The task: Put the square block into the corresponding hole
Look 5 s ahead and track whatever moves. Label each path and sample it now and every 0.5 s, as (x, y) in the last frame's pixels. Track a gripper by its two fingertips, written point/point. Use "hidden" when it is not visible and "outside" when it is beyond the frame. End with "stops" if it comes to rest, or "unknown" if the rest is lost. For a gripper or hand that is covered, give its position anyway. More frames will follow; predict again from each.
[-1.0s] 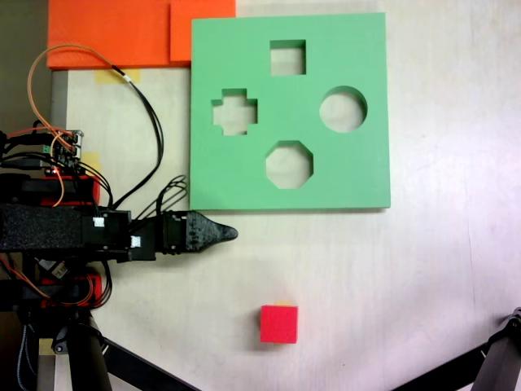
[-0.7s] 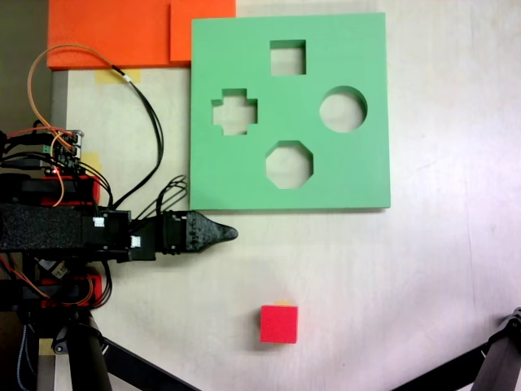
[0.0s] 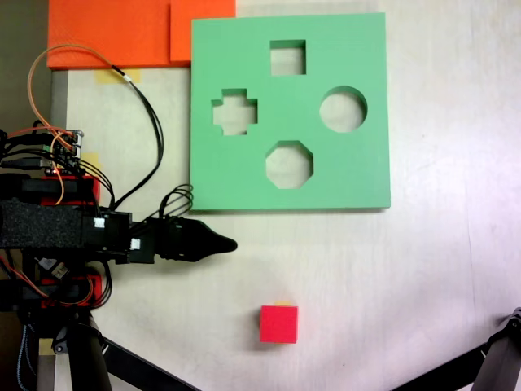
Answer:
red square block: (279, 324) (279, 324) (279, 324) (279, 324) (279, 324) (279, 324) (279, 324) (280, 320) (281, 314) (280, 300) (285, 195)
black robot gripper: (234, 244)/(237, 246) (216, 248)/(218, 289) (194, 254)/(194, 294) (212, 262)/(213, 312) (248, 291)/(245, 345) (263, 299)/(260, 354) (274, 302)/(272, 358) (279, 304)/(278, 340) (280, 297)/(279, 332) (278, 283)/(278, 318) (279, 174)/(278, 212)

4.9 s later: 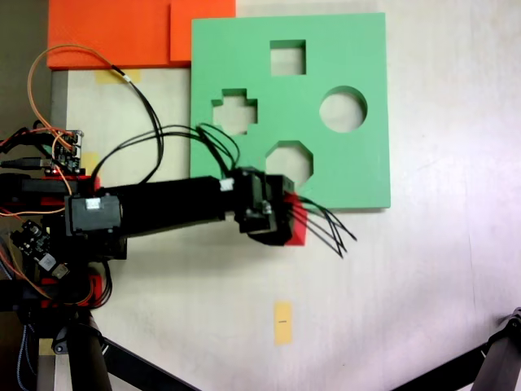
red square block: (287, 219) (276, 99) (273, 63) (282, 54) (287, 51) stops
black robot gripper: (282, 198)/(281, 235) (267, 79)/(265, 116) (264, 43)/(261, 80) (272, 36)/(271, 72) (278, 33)/(276, 69) (284, 33)/(285, 76) (293, 78)/(299, 119) (304, 153)/(315, 184) (306, 216)/(319, 236) (267, 229)/(275, 238) (236, 239)/(239, 241)

